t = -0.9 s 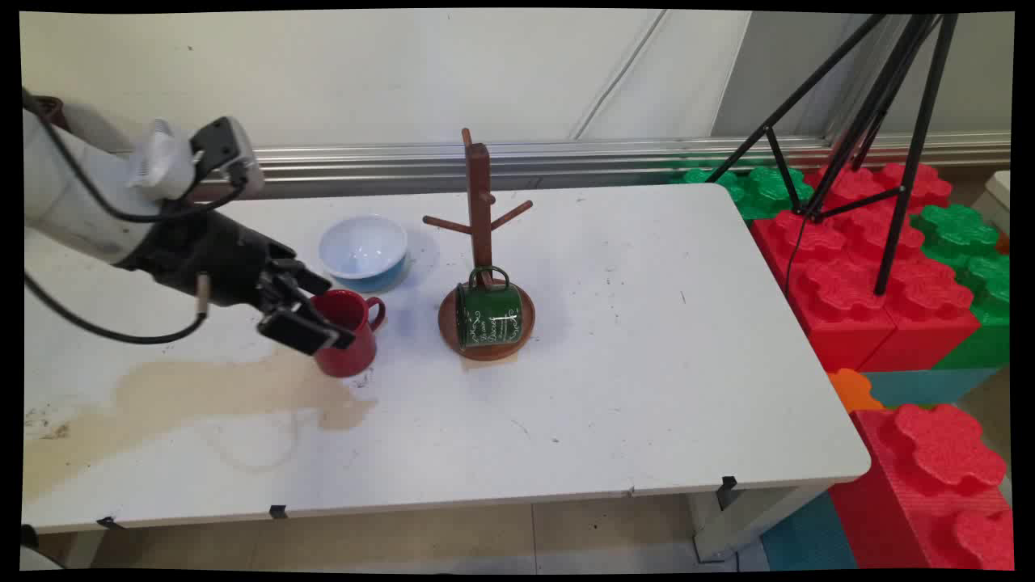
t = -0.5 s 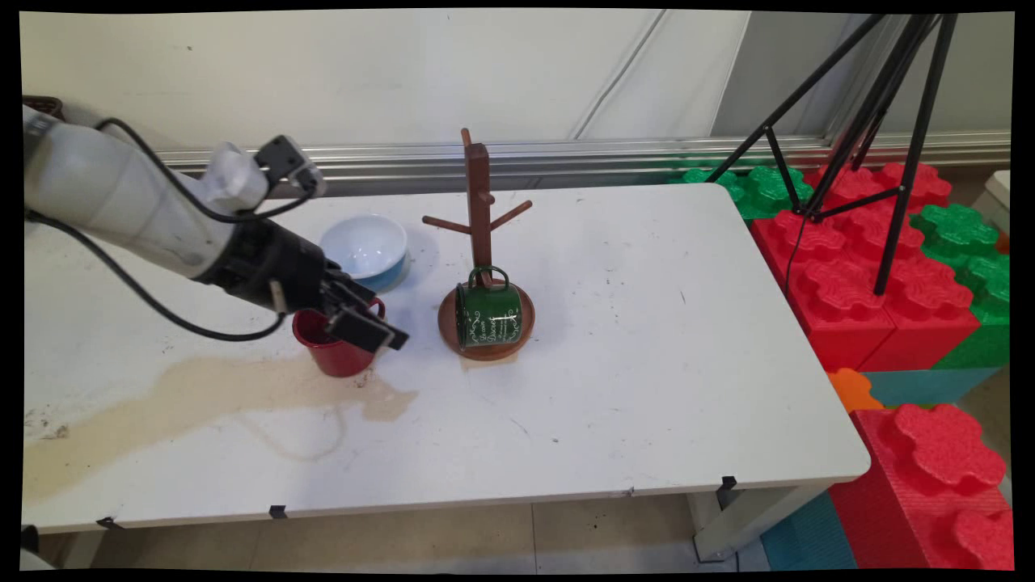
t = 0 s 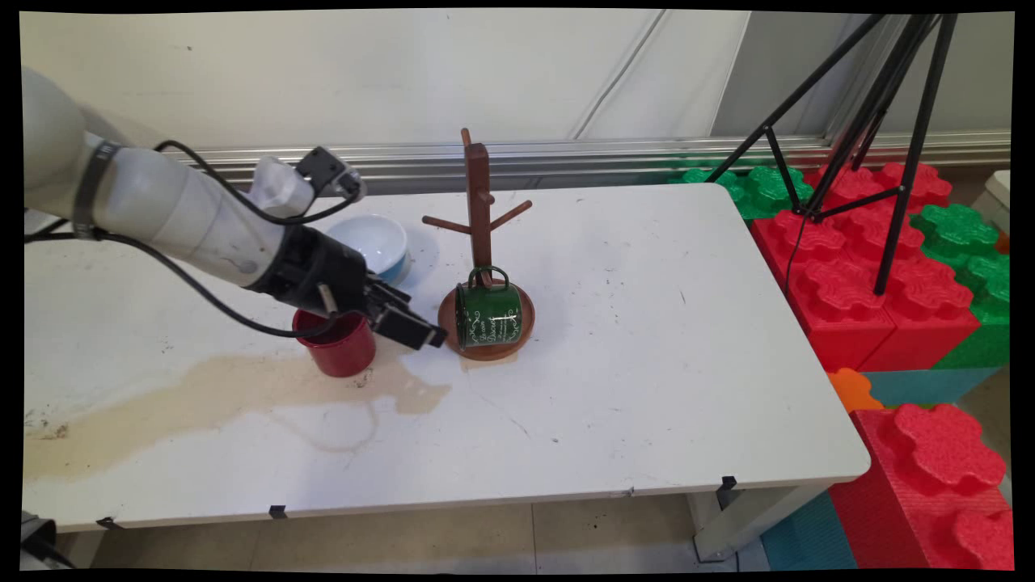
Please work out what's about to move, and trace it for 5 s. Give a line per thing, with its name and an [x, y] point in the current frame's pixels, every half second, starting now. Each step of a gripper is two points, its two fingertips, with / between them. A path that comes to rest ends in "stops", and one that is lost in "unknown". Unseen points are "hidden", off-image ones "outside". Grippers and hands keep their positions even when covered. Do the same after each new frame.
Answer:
green mug: [488, 312] [488, 312] [488, 312] [488, 312] [488, 312] [491, 310] [490, 309] [488, 307] [487, 308] [485, 323] [483, 338]
black robot gripper: [442, 338]/[412, 302] [467, 338]/[443, 307] [484, 341]/[461, 312] [497, 344]/[476, 317] [508, 346]/[487, 318] [500, 337]/[493, 323] [501, 335]/[493, 323] [502, 334]/[493, 322] [502, 335]/[493, 324] [495, 352]/[487, 339] [487, 368]/[482, 354]

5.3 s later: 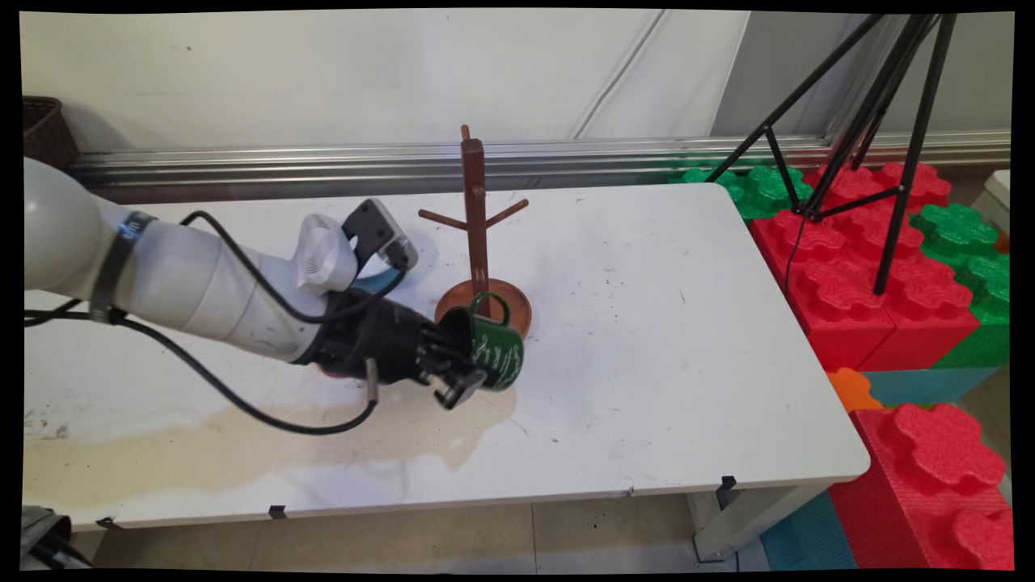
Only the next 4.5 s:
green mug: [482, 346] [433, 370] [363, 385] [280, 389] [229, 377] [207, 364] [218, 360] [229, 356] [242, 351] [248, 350]
black robot gripper: [484, 377]/[479, 362] [427, 403]/[423, 389] [349, 420]/[346, 407] [261, 426]/[260, 413] [210, 412]/[210, 400] [191, 396]/[191, 384] [204, 390]/[204, 378] [218, 384]/[218, 372] [232, 379]/[232, 367] [237, 379]/[237, 367]

